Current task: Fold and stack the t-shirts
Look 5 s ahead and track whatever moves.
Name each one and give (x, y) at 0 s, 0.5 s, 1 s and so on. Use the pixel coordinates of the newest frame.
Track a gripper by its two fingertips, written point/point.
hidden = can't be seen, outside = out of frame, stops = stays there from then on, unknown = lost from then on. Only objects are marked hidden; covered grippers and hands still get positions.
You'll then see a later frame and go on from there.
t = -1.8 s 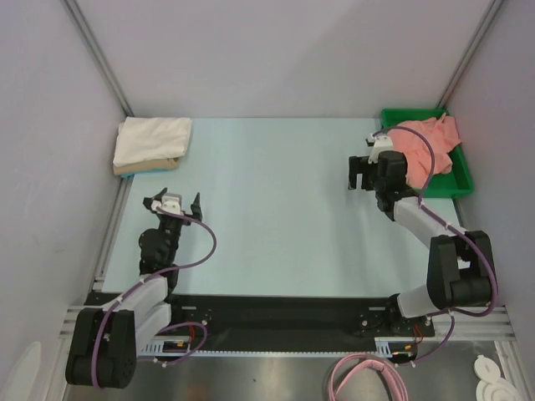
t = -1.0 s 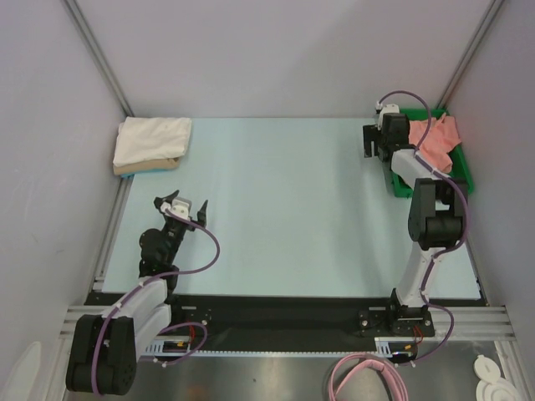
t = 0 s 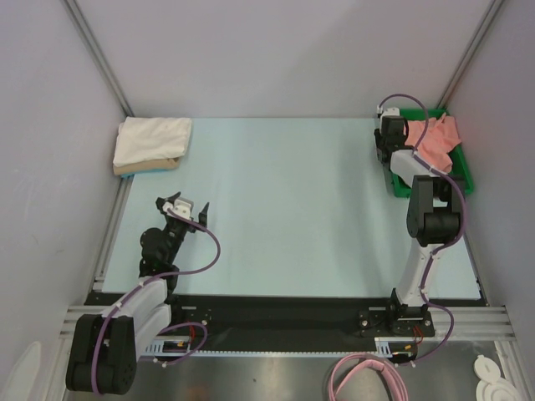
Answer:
salmon pink t-shirt: (425, 148) (425, 148) (356, 147) (311, 171) (313, 203) (313, 203) (313, 203) (313, 203) (313, 203) (308, 204) (301, 205)
robot's left gripper: (181, 192)/(207, 202) (181, 193)/(208, 203) (178, 194)/(205, 203) (178, 196)/(205, 205) (178, 196)/(205, 204) (178, 196)/(205, 204) (178, 195)/(205, 204) (189, 196)/(211, 207) (231, 203)/(242, 221) (238, 214)/(247, 230) (224, 214)/(236, 229)
robot's right gripper: (388, 152)/(397, 151) (395, 151)/(395, 151) (365, 87)/(365, 87) (336, 130)/(354, 119) (313, 211)/(318, 201) (279, 239)/(280, 226) (266, 240)/(267, 227) (316, 201)/(322, 189) (345, 214)/(352, 203) (348, 215)/(348, 215) (332, 188)/(332, 188)

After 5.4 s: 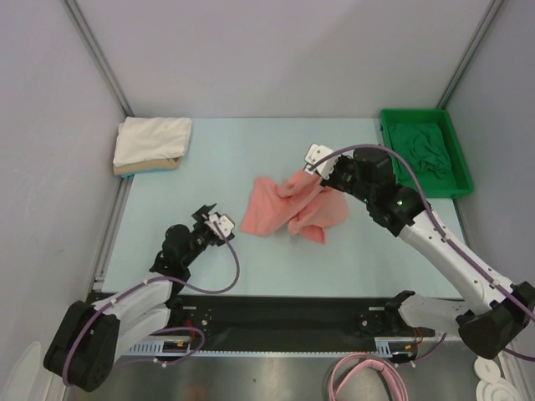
salmon pink t-shirt: (294, 206) (303, 206) (307, 205) (308, 205) (302, 212) (294, 216) (291, 211) stops
robot's left gripper: (217, 205)/(232, 220) (250, 201)/(258, 219) (255, 218)/(260, 232) (257, 223)/(257, 223) (226, 198)/(226, 198) (210, 185)/(210, 185) (199, 156)/(213, 165) (229, 195)/(240, 205) (232, 202)/(242, 212) (232, 203)/(242, 213) (224, 199)/(235, 208)
robot's right gripper: (326, 163)/(326, 163) (323, 157)/(323, 157) (327, 155)/(327, 155) (332, 158)/(332, 158) (346, 171)/(346, 171) (348, 182)/(348, 182) (348, 159)/(358, 149) (330, 210)/(338, 197) (322, 228)/(328, 214) (327, 228)/(330, 222) (333, 196)/(333, 196)

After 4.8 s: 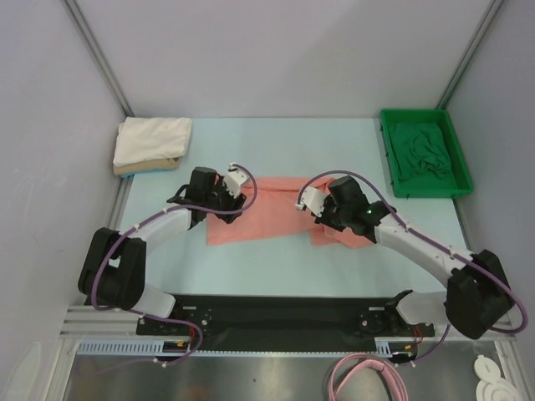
robot's left gripper: (231, 203)/(241, 212) (220, 191)/(229, 198) (213, 194)/(220, 200) (216, 196)/(217, 198) (204, 192)/(204, 192) (183, 173)/(183, 173) (202, 178)/(202, 178) (209, 182)/(209, 182) stops
robot's right gripper: (327, 216)/(327, 216) (349, 183)/(349, 183) (347, 181)/(347, 181) (348, 181)/(348, 181) (360, 175)/(360, 175) (367, 167)/(367, 167) (373, 180)/(387, 166) (366, 232)/(372, 221) (362, 231)/(369, 221) (361, 229)/(367, 220) (364, 225)/(364, 225)

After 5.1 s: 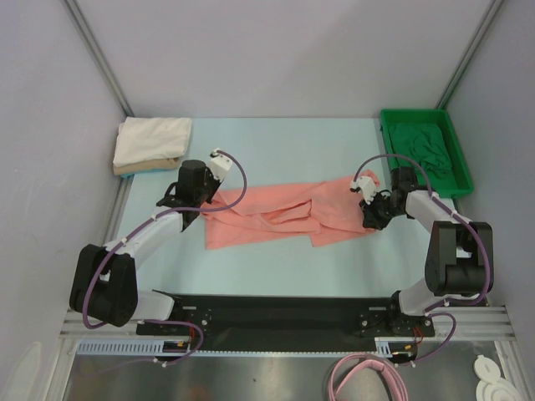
salmon pink t-shirt: (290, 213) (289, 214) (290, 214) (290, 214) (290, 214) (290, 214) (290, 214) (290, 214) (289, 213) (288, 205) (287, 200)
robot's left gripper: (209, 183)/(209, 183) (209, 184)/(209, 184) (208, 182)/(208, 182) (207, 182)/(207, 182) (206, 182)/(206, 182) (206, 182)/(206, 182) (206, 183)/(206, 183) (206, 183)/(206, 183) (203, 181)/(203, 181) (178, 161)/(178, 161) (137, 150)/(137, 150)
robot's right gripper: (364, 225)/(364, 225) (368, 210)/(368, 210) (362, 220)/(366, 214) (366, 239)/(371, 228) (363, 244)/(367, 232) (360, 241)/(364, 228) (361, 236)/(364, 227) (363, 230)/(363, 230) (363, 214)/(363, 214) (400, 161)/(400, 161) (443, 122)/(443, 122)

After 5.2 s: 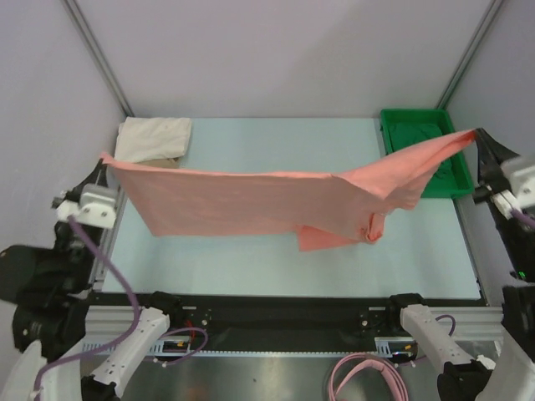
salmon pink t-shirt: (286, 198) (295, 254) (289, 284) (287, 269) (278, 236) (283, 211) (297, 175) (301, 223) (294, 260) (285, 248) (282, 226)
robot's left gripper: (106, 156)/(106, 156) outside (151, 176)/(151, 176) (188, 188)/(188, 188) (184, 159)/(184, 159) (185, 152)/(185, 152) (152, 124)/(152, 124) (68, 167)/(68, 167) (134, 140)/(134, 140) (184, 160)/(184, 160) (184, 154)/(184, 154)
robot's right gripper: (479, 125)/(479, 125) outside (433, 145)/(433, 145) (382, 166)/(382, 166) (366, 131)/(366, 131) (365, 129)/(365, 129) (441, 81)/(441, 81) outside (460, 99)/(460, 99) (387, 134)/(387, 134) (367, 119)/(367, 119)

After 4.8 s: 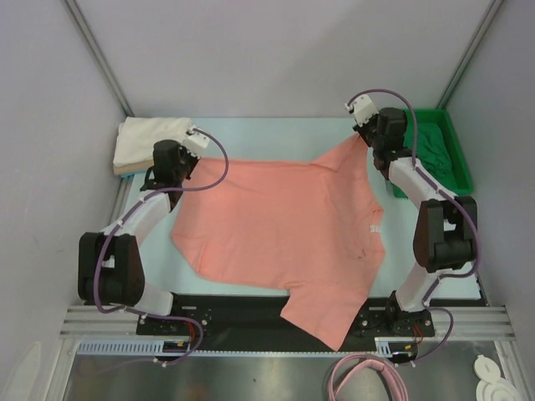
robot's left gripper: (185, 157)/(185, 157) (180, 150)/(180, 150) (182, 153)/(182, 153) (180, 170)/(180, 170) (175, 177)/(175, 177) (180, 190)/(180, 190) (169, 185)/(186, 194) (196, 186)/(211, 194) (203, 202)/(218, 210) (203, 195)/(218, 205) (203, 195)/(218, 205)
robot's right gripper: (370, 125)/(370, 125) (359, 104)/(359, 104) (363, 132)/(363, 132) (368, 156)/(368, 156) (369, 173)/(369, 173) (363, 188)/(363, 188) (360, 190)/(360, 190) (357, 191)/(357, 191) (353, 178)/(353, 178) (338, 190)/(344, 183) (331, 214)/(335, 208)

